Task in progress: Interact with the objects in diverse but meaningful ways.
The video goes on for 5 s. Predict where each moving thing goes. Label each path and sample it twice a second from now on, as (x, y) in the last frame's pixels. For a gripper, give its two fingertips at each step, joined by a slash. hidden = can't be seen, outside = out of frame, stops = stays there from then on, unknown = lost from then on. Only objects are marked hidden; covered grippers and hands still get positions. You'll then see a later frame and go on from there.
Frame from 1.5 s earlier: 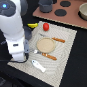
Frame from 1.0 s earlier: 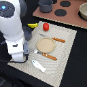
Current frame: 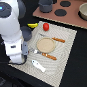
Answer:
brown sausage: (21, 53) (21, 51) (21, 50) (21, 48) (20, 48) (13, 46) (7, 46) (4, 48) (8, 50) (10, 53) (10, 53)
gripper: (20, 55)/(20, 50) (20, 54)/(20, 52) (20, 53)/(20, 51) (19, 50)/(19, 48) (20, 49)/(20, 47) (12, 46)/(12, 44) (1, 45)/(2, 43) (2, 48)/(3, 45) (6, 50)/(7, 48) (8, 53)/(9, 51) (9, 56)/(10, 49)

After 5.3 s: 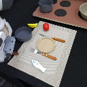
gripper: (7, 56)/(10, 45) (11, 50)/(14, 38) (12, 45)/(20, 34) (17, 46)/(26, 35) (22, 43)/(33, 32) (27, 47)/(38, 37) (29, 53)/(39, 42) (29, 56)/(38, 45) (29, 57)/(38, 47) (29, 60)/(38, 50) (28, 63)/(38, 53)

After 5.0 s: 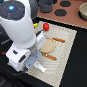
white and blue toy fish: (39, 66) (39, 66) (39, 66) (39, 66) (39, 66) (38, 71) (38, 71) (38, 71) (39, 71) (43, 68) (53, 56)
gripper: (28, 63)/(38, 53) (28, 66)/(38, 56) (28, 68)/(38, 58) (29, 69)/(38, 59) (29, 69)/(38, 60) (31, 68)/(34, 65) (31, 68)/(34, 65) (31, 68)/(34, 65) (32, 67)/(35, 65) (33, 67)/(36, 64) (40, 59)/(43, 56)

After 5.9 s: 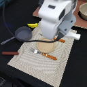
white and blue toy fish: (71, 35) (78, 26) (77, 20) (74, 19) (69, 22) (65, 25) (63, 27) (60, 30) stops
gripper: (59, 32)/(62, 29) (67, 22)/(69, 19) (70, 17)/(71, 14) (67, 18)/(67, 16) (63, 23)/(63, 20) (60, 25)/(60, 23) (58, 28)/(58, 25) (56, 32)/(56, 29) (60, 31)/(59, 25) (66, 23)/(63, 15) (64, 21)/(62, 13)

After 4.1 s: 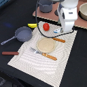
gripper: (62, 30)/(60, 23) (66, 22)/(63, 14) (62, 21)/(62, 13) (57, 20)/(63, 13) (51, 19)/(61, 15) (48, 19)/(59, 18) (46, 20)/(57, 21) (46, 22)/(57, 24) (46, 23)/(57, 24) (44, 23)/(55, 24) (42, 23)/(53, 25)

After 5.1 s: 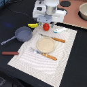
red tomato: (46, 27) (46, 27) (46, 27) (46, 27) (47, 27) (48, 26) (50, 25) (51, 22) (51, 22) (50, 28) (50, 32)
gripper: (42, 23)/(52, 25) (43, 24)/(54, 25) (43, 25)/(53, 26) (42, 27)/(52, 28) (44, 28)/(51, 28) (45, 28)/(51, 28) (47, 26)/(53, 27) (49, 18)/(56, 18) (48, 20)/(55, 21) (46, 29)/(54, 30) (46, 34)/(54, 35)

